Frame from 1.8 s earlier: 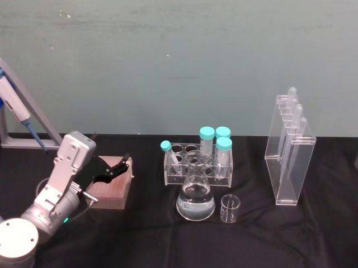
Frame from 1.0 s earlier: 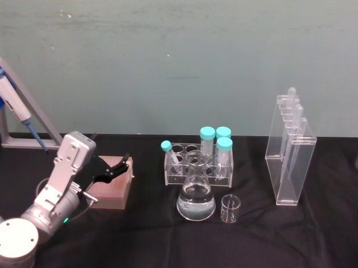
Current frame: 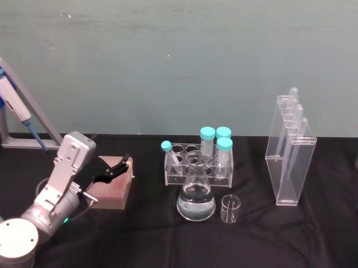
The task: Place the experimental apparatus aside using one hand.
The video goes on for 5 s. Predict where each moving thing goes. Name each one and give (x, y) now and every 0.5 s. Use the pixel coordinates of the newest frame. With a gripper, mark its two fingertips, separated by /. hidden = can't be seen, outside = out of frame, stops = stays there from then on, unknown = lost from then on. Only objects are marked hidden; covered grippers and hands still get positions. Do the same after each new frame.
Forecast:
robot's right gripper: outside (357, 207)/outside (350, 198)/outside (339, 182)/outside (325, 170)/outside (319, 161)/outside (313, 159)/(353, 151) (304, 157)/(343, 149) (302, 157)/(340, 147) (298, 154)/(335, 144) (295, 152)/(332, 142)

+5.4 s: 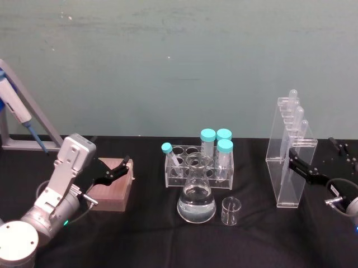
robot's right gripper: (294, 152)/(331, 141) (296, 153)/(333, 142) (295, 153)/(333, 142) (293, 152)/(330, 141) (292, 149)/(330, 140) (288, 147)/(326, 137) (287, 143)/(324, 135) (285, 142)/(322, 134) (283, 140)/(321, 133) (282, 139)/(319, 132) (282, 137)/(320, 132)

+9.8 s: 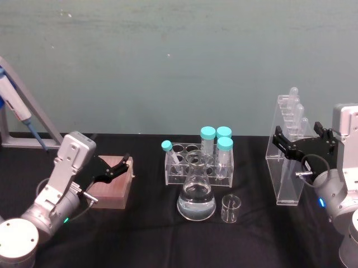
clear acrylic rack with droppers: (290, 146) (289, 147) (287, 147) (287, 147) (286, 146) (287, 145) (292, 143) (303, 139) (316, 136) (326, 136) (336, 136)
robot's right gripper: (280, 132)/(317, 128) (284, 131)/(314, 127) (287, 130)/(310, 128) (287, 130)/(310, 128) (287, 130)/(309, 128) (286, 128)/(309, 125) (291, 126)/(314, 123) (302, 122)/(325, 119) (318, 119)/(342, 116) (330, 116)/(354, 114) (340, 118)/outside

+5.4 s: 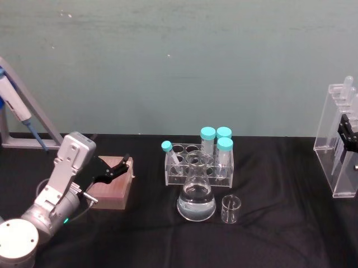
clear acrylic rack with droppers: (344, 137) (348, 138) (353, 139) (355, 139) (356, 139) (357, 141) (357, 142) (357, 143) stops
robot's right gripper: (347, 120)/outside (352, 121)/outside (357, 123)/outside outside outside outside outside outside stops

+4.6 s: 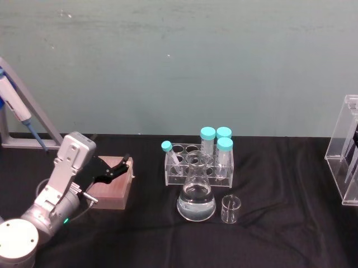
robot's right gripper: outside outside (357, 129)/outside (354, 130)/outside (355, 131)/outside (355, 135)/outside outside (357, 146)/outside (348, 150)/outside (338, 157)/outside (321, 180)/(351, 156)

